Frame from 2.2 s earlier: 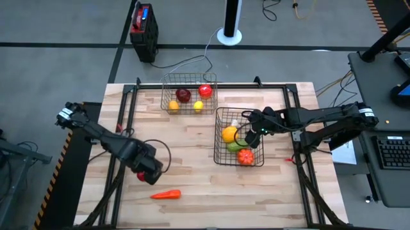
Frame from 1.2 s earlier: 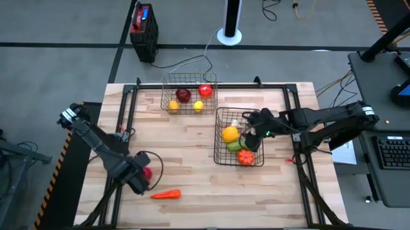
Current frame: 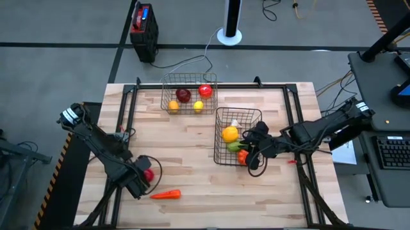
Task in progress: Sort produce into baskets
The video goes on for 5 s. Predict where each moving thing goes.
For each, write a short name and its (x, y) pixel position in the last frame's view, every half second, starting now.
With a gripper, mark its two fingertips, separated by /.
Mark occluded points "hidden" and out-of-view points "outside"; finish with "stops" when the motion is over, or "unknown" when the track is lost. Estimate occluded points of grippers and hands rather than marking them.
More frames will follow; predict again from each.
red pomegranate with green leaves: (147, 175) (152, 181) stops
robot's left gripper: (139, 171)/(139, 171) (146, 174)/(146, 174) (149, 172)/(149, 172) (149, 181)/(149, 181) (150, 177)/(150, 177) (148, 173)/(148, 173) (146, 176)/(146, 176) (147, 180)/(148, 181) (148, 174)/(151, 188) (151, 174)/(154, 191) (152, 174)/(155, 189)
robot's right gripper: (238, 146)/(239, 144) (238, 146)/(239, 144) (237, 146)/(238, 144) (237, 146)/(238, 144) (237, 146)/(237, 144) (237, 146)/(237, 144) (229, 147)/(230, 145) (210, 155)/(211, 153) (209, 164)/(210, 161) stops

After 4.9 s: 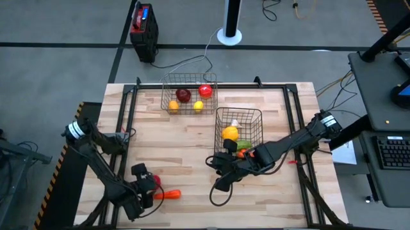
red pomegranate with green leaves: (153, 182) (153, 181) (158, 172) (161, 148) (174, 130) (202, 133) (185, 137) (198, 142) (201, 143) stops
robot's left gripper: (152, 174)/(155, 190) (152, 175)/(155, 188) (157, 165)/(161, 178) (155, 140)/(163, 154) (171, 122)/(180, 136) (202, 123)/(205, 140) (188, 130)/(185, 147) (206, 137)/(201, 152) (203, 136)/(195, 148) (206, 137)/(199, 149) (207, 140)/(199, 151)
robot's right gripper: (210, 166)/(211, 163) (210, 166)/(211, 163) (212, 165)/(213, 163) (211, 157)/(212, 154) (221, 131)/(222, 128) (226, 129)/(227, 126) (218, 135)/(218, 133) (212, 141)/(212, 138) (213, 148)/(213, 136) (207, 154)/(207, 136) (199, 152)/(198, 134)

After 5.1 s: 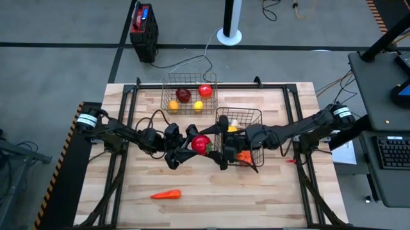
red pomegranate with green leaves: (201, 144) (201, 144) (202, 141) (204, 130) (205, 112) (206, 94) (205, 92) (204, 93) (203, 102) stops
robot's left gripper: (207, 140)/(199, 152) (207, 140)/(199, 152) (208, 137)/(200, 151) (205, 127)/(198, 144) (192, 113)/(190, 132) (178, 103)/(182, 120) (182, 106)/(186, 122) (182, 106)/(186, 122) (183, 107)/(187, 123) (182, 133)/(185, 148) (173, 163)/(174, 180)
robot's right gripper: (199, 152)/(198, 134) (199, 153)/(198, 134) (199, 151)/(198, 136) (203, 136)/(205, 119) (202, 100)/(208, 88) (201, 95)/(208, 86) (200, 96)/(207, 88) (200, 98)/(207, 89) (199, 100)/(205, 91) (202, 105)/(207, 93) (216, 129)/(220, 114)

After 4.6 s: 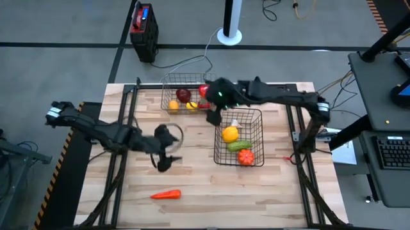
orange carrot: (167, 194) (167, 194) (167, 194) (175, 188) (194, 173) (213, 158) (226, 150) (228, 151) stops
robot's left gripper: (180, 140)/(182, 156) (172, 167)/(173, 184) (166, 187)/(168, 204) (164, 191)/(165, 201) (178, 177)/(179, 180) (214, 152)/(215, 155) (230, 144)/(230, 147) (232, 136)/(233, 146) (225, 140)/(225, 152) (192, 131)/(193, 144) (174, 117)/(176, 129)
robot's right gripper: (204, 110)/(209, 97) (218, 133)/(222, 118) (220, 142)/(223, 127) (221, 147)/(223, 132) (228, 147)/(230, 131) (238, 143)/(242, 127) (241, 143)/(244, 127) (241, 144)/(245, 127) (236, 149)/(238, 133) (232, 151)/(233, 135) (232, 139)/(232, 123)

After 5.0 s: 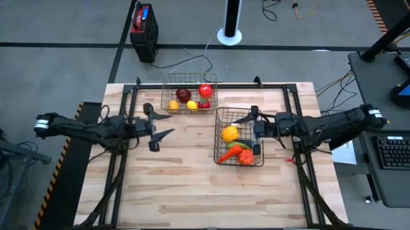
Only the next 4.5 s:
robot's left gripper: (174, 117)/(176, 129) (161, 120)/(163, 130) (160, 118)/(163, 128) (159, 114)/(163, 122) stops
robot's right gripper: (232, 139)/(232, 123) (250, 137)/(250, 121) (266, 136)/(266, 121) (263, 146)/(261, 131) (261, 147)/(258, 133) stops

